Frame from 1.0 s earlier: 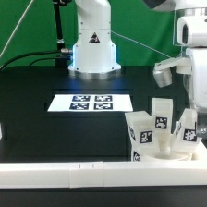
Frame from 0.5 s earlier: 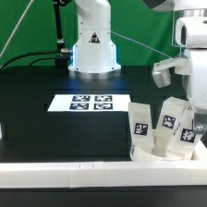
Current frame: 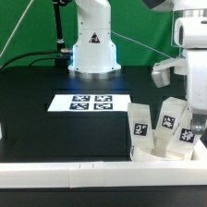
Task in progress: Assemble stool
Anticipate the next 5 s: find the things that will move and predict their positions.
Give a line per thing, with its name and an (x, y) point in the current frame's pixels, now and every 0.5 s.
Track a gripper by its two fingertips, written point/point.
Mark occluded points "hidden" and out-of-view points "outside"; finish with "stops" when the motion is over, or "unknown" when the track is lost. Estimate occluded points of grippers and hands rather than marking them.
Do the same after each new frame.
white stool leg: (184, 133) (186, 133) (183, 134) (180, 135) (177, 135) (179, 135) (183, 135) (175, 133) (168, 133) stops
white round stool seat with two legs: (159, 134) (158, 136) (158, 137) (158, 138) (158, 137) (158, 136) (160, 131) (154, 133) (149, 136) stops
gripper: (196, 130)/(195, 124) (182, 131)/(198, 125) (180, 131)/(200, 127) (167, 129)/(190, 131) (167, 127)/(185, 133) (171, 126)/(179, 135) (180, 126)/(177, 136) (192, 128)/(187, 136) (195, 113)/(197, 125) (188, 106)/outside (173, 105)/outside

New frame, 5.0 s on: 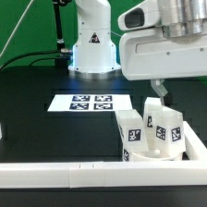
white stool leg: (169, 133) (169, 133) (169, 133) (169, 133) (171, 132) (175, 132) (179, 133) (184, 134) (188, 134) stops
white round stool seat with two legs: (149, 136) (149, 136) (149, 136) (149, 136) (150, 136) (152, 136) (157, 137) (158, 137) (158, 137) (158, 136) (159, 135)
gripper: (173, 105)/outside (167, 110)/outside (169, 114)/(199, 106) (161, 123)/(193, 116) (160, 123)/(192, 117) (166, 121)/(187, 120) (173, 121)/(194, 123) (174, 120)/(190, 124) (185, 118)/(190, 124) (188, 119)/(184, 126) (192, 120)/(183, 126)

